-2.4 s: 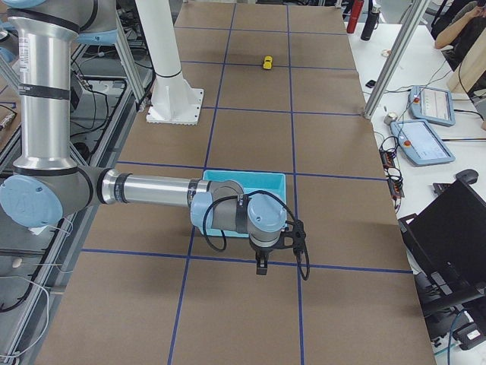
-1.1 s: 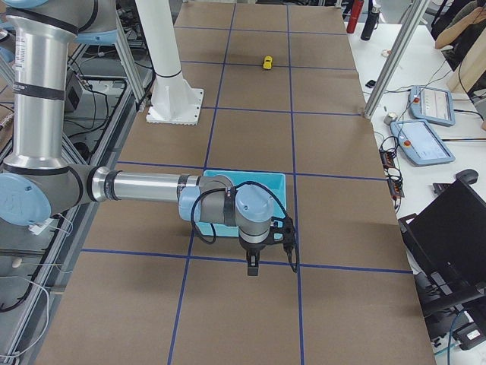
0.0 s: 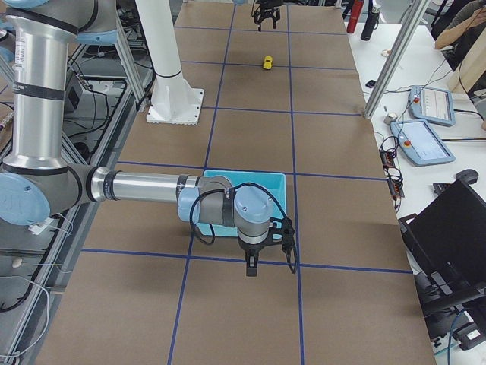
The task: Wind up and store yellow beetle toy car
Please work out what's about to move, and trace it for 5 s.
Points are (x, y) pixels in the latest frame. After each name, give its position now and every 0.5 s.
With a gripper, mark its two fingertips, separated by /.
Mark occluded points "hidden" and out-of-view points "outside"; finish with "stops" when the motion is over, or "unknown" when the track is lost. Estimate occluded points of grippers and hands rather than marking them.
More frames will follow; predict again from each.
robot's left gripper: (274, 31)/(260, 34) (269, 46)/(254, 47) (270, 60)/(255, 59) (276, 60)/(262, 59) (278, 62)/(264, 62) (279, 64)/(265, 64) (278, 66)/(264, 65) (277, 65)/(264, 65) (275, 66)/(263, 65) stops

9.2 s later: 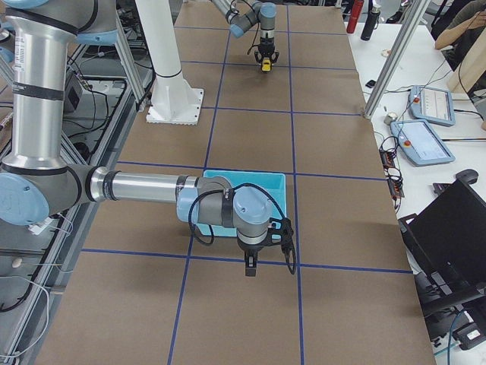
yellow beetle toy car: (267, 64) (266, 64) (266, 65) (266, 65) (265, 64) (263, 63) (262, 64) (261, 65) (260, 66) (258, 76) (256, 88)
robot's left gripper: (271, 71)/(263, 71) (271, 72)/(263, 72) (271, 72)/(263, 72) (270, 71)/(262, 71) (270, 71)/(262, 71) (268, 69)/(260, 69) (266, 69)/(259, 69) (265, 68)/(258, 68) (268, 66)/(254, 65) stops

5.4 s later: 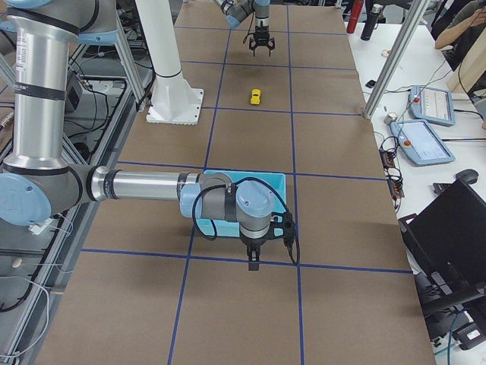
robot's left gripper: (272, 54)/(258, 55) (278, 40)/(264, 42) (283, 21)/(271, 26) (280, 4)/(273, 10) outside outside stops
robot's right gripper: (253, 236)/(253, 264) (264, 228)/(266, 256) (288, 200)/(296, 225) (303, 150)/(319, 167) (306, 133)/(326, 142) (296, 127)/(314, 134) (294, 118)/(312, 126) (293, 98)/(312, 105) (278, 82)/(296, 87) (263, 72)/(281, 75) (256, 78)/(273, 79)

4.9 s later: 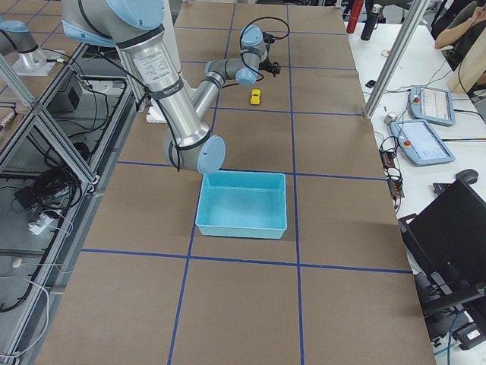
yellow beetle toy car: (255, 97) (255, 97) (255, 97) (255, 97) (255, 97) (255, 97) (256, 95) (260, 90) (264, 85) (267, 90) (267, 112)
robot's right gripper: (257, 75)/(275, 77) (255, 83)/(272, 84) (252, 86)/(269, 86) (245, 89)/(261, 89) (244, 91)/(260, 91) (245, 93)/(260, 93) (246, 94)/(261, 94) (248, 94)/(260, 95) (255, 86)/(262, 86) (270, 79)/(278, 79) (273, 97)/(283, 98)

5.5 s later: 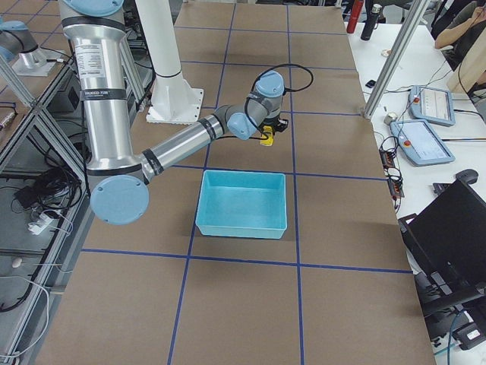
yellow beetle toy car: (267, 135) (256, 164) (249, 186) (249, 200) (248, 208) (248, 209) (246, 210) (245, 211) (244, 212) stops
robot's right gripper: (263, 131)/(274, 133) (247, 162)/(259, 162) (243, 185)/(254, 186) (242, 201)/(253, 202) (242, 204)/(253, 205) (242, 204)/(253, 205) (241, 204)/(251, 205) (239, 206)/(249, 207) (237, 207)/(247, 208) (235, 202)/(254, 204) (239, 181)/(261, 186)

